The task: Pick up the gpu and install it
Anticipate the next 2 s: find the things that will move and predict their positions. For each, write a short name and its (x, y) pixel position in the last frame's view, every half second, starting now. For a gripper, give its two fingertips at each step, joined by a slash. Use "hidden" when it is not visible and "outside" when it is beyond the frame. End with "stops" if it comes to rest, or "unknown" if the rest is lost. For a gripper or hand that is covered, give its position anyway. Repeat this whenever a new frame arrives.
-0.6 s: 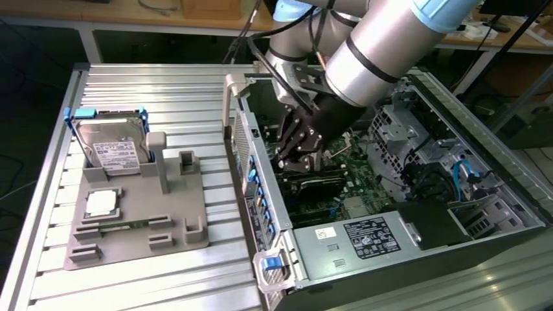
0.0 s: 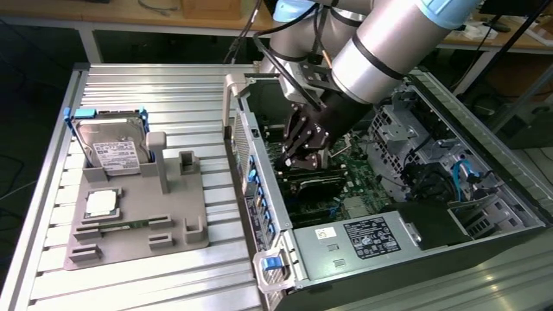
gripper: (281, 167)/(281, 167) (285, 167)/(285, 167) (290, 166)/(290, 167) (294, 166)/(294, 166) (298, 165)/(298, 165)

